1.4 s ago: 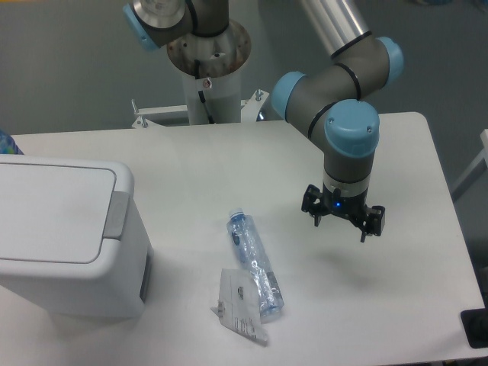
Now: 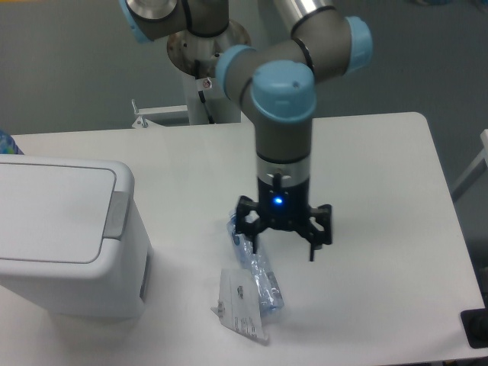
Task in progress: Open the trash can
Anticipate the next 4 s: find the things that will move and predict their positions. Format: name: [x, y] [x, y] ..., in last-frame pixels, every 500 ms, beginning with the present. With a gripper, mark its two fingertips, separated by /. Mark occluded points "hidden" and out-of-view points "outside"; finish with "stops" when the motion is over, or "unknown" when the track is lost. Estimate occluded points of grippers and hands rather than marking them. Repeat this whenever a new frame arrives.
gripper: [311, 257]/[259, 250] [245, 253]/[187, 246] [186, 231]/[125, 222] [183, 232]/[123, 223] [182, 235]/[123, 226] [182, 235]/[123, 227] [182, 237]/[124, 228] [184, 237]/[125, 228] [263, 240]/[207, 234]

